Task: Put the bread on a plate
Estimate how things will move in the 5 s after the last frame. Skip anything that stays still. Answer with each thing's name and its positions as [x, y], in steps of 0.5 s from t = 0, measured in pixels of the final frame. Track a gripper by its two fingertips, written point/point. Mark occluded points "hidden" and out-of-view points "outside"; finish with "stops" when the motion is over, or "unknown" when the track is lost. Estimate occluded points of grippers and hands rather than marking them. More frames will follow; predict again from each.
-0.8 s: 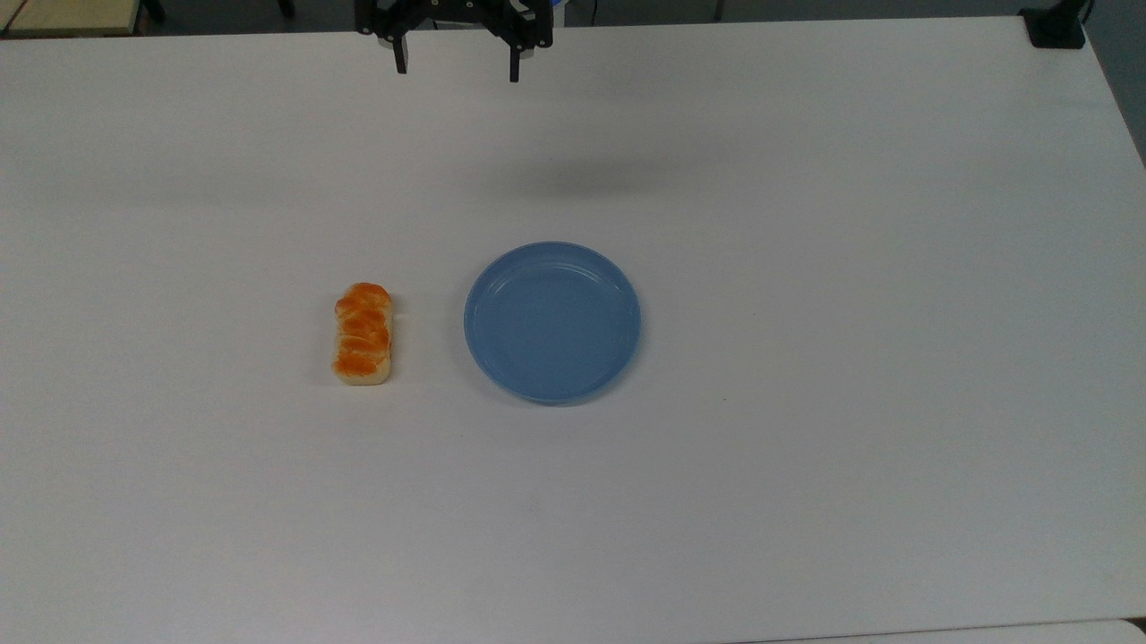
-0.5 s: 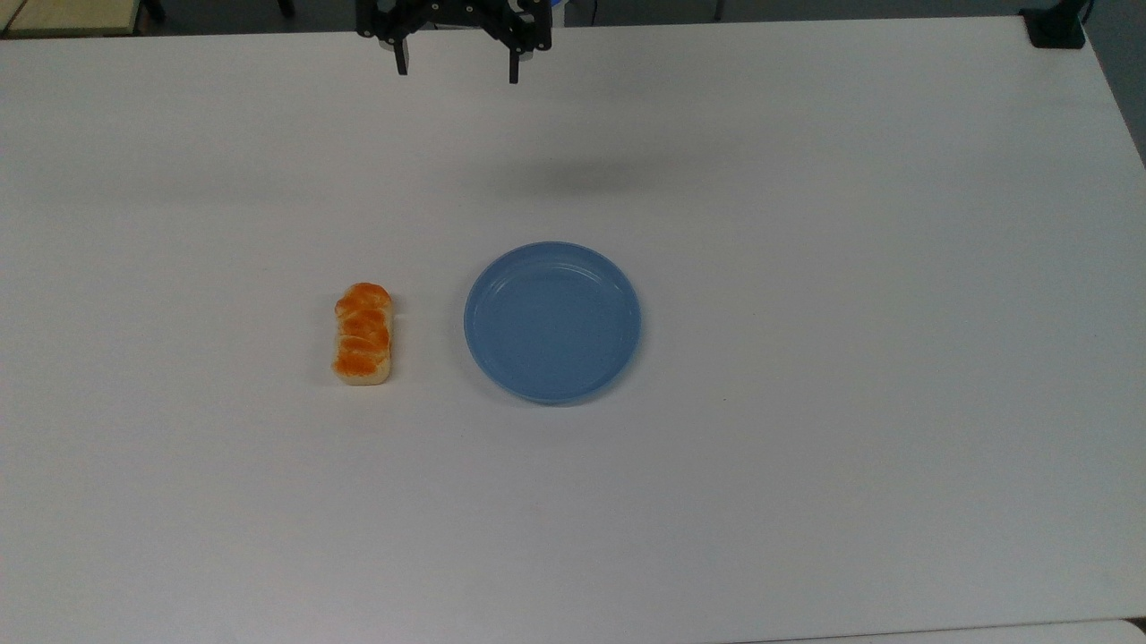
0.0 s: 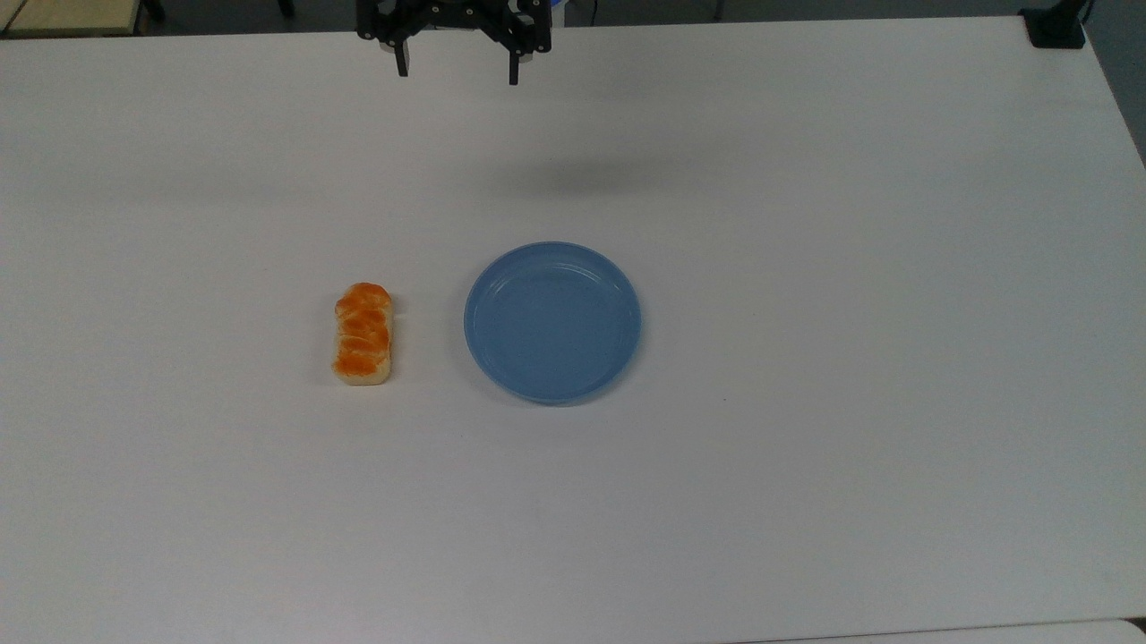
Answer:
golden bread roll: [364, 333] [364, 333] [364, 333] [364, 333] [364, 333] [364, 333] [362, 334] [375, 325] [463, 305] [551, 314] [566, 324]
gripper: [408, 68]/[508, 75] [362, 80]/[462, 82] [299, 187]/[395, 193] [298, 248]/[388, 253] [300, 290]/[385, 295] [312, 320]/[394, 325] [328, 331]/[394, 339] [337, 332]/[383, 340] [444, 308]/[492, 313] [532, 316]/[582, 321] [518, 323]/[596, 330]

